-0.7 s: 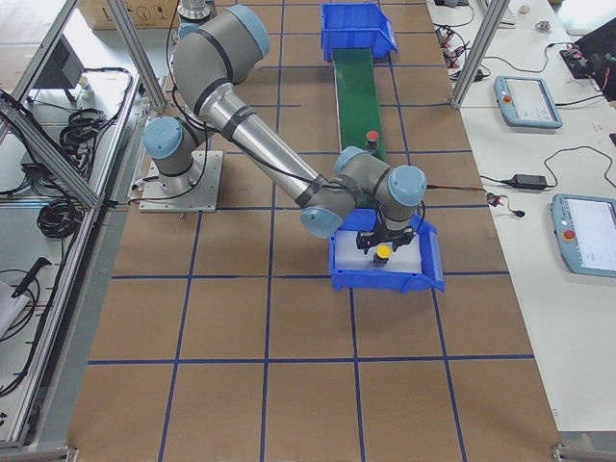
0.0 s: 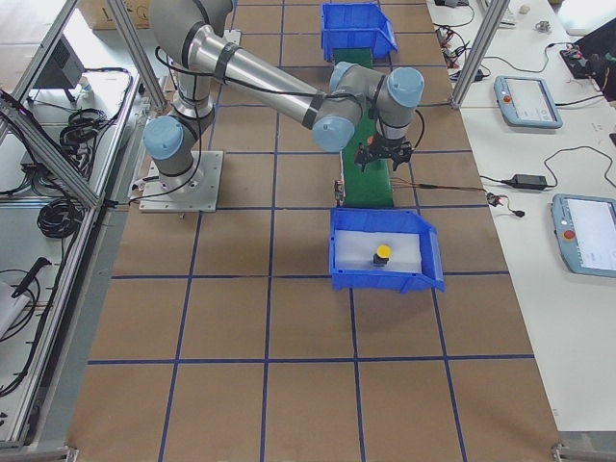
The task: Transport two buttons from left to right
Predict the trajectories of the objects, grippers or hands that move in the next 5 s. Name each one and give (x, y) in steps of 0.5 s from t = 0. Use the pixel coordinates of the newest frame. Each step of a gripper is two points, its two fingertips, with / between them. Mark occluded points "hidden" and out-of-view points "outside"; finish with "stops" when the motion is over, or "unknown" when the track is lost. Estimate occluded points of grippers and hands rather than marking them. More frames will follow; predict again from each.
red push button: (372, 145) (372, 151) (372, 157) (372, 162) (373, 163) (374, 163) (375, 168) (377, 189) (379, 211) (380, 229) (376, 235)
robot gripper: (363, 170)/(395, 170) (360, 168)/(390, 169) (357, 165)/(386, 168) (353, 163)/(382, 168) (357, 162)/(383, 166) (361, 162)/(383, 165) (364, 166)/(384, 169) (367, 188)/(386, 190) (369, 209)/(388, 210) (371, 228)/(389, 228) (369, 234)/(386, 235)

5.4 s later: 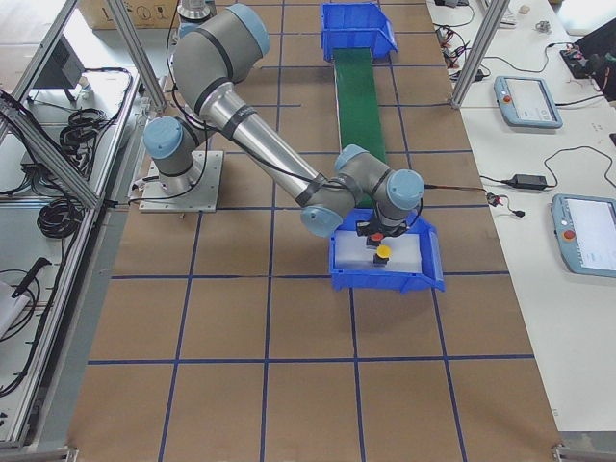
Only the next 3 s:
robot gripper: (367, 238)/(384, 240) (365, 236)/(390, 238) (362, 198)/(392, 202) (358, 136)/(390, 147) (350, 89)/(378, 104) (344, 70)/(366, 88) (344, 67)/(362, 87)

